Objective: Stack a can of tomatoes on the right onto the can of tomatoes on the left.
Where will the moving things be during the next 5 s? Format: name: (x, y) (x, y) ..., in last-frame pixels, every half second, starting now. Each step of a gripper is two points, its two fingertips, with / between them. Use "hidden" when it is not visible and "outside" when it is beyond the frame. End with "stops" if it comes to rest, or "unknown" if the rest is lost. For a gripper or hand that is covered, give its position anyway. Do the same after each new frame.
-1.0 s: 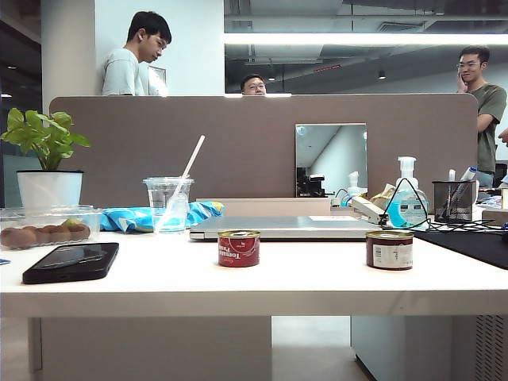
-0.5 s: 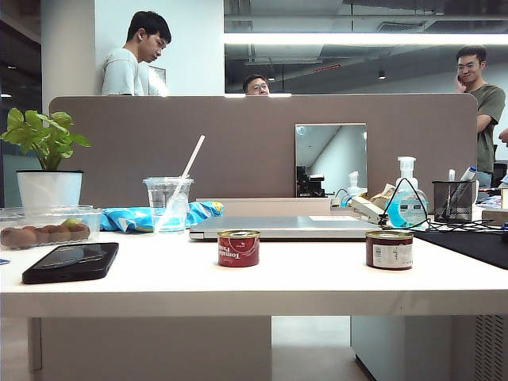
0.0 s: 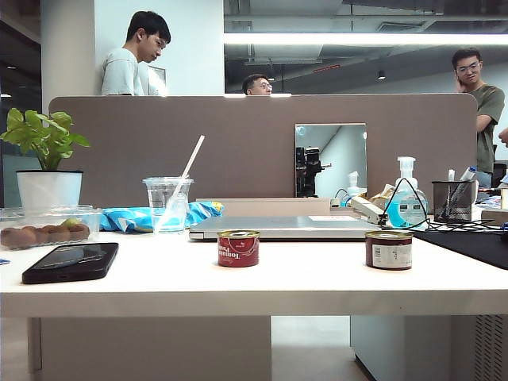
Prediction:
dark red tomato can with white label: (390, 250) (390, 250) (390, 250) (390, 250) (371, 240) (277, 193) (242, 209) (241, 216) (243, 219) stops
robot's left gripper: outside (46, 109)/(46, 109) (58, 105)/(58, 105) (58, 105)/(58, 105) (58, 105)/(58, 105) (47, 119)/(47, 119) (45, 119)/(45, 119) (44, 119)/(44, 119) (46, 115)/(46, 115) (35, 91)/(35, 91) (30, 87)/(30, 87)
robot's right gripper: outside (412, 129)/(452, 133) (367, 212)/(411, 212) (362, 240)/(405, 238) (366, 249)/(396, 247) (243, 166)/(268, 165) (222, 211)/(247, 208) (223, 220)/(247, 216) (217, 224)/(252, 217) (254, 136)/(257, 136) outside

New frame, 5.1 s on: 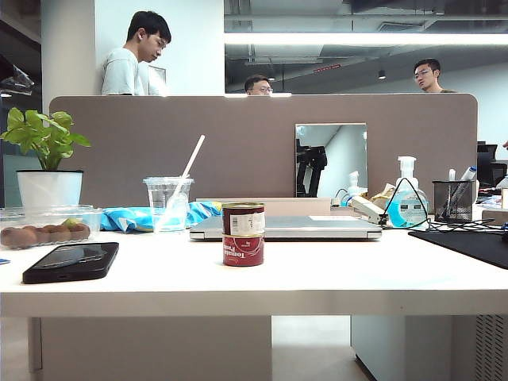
robot's left gripper: (30, 87)/(30, 87) (30, 87)/(30, 87) (30, 87)/(30, 87) (30, 87)/(30, 87) (30, 87)/(30, 87) (30, 87)/(30, 87) (30, 87)/(30, 87) (30, 87)/(30, 87) (6, 73)/(6, 73) outside outside
robot's right gripper: (357, 2)/(359, 2) outside outside outside outside outside outside outside stops

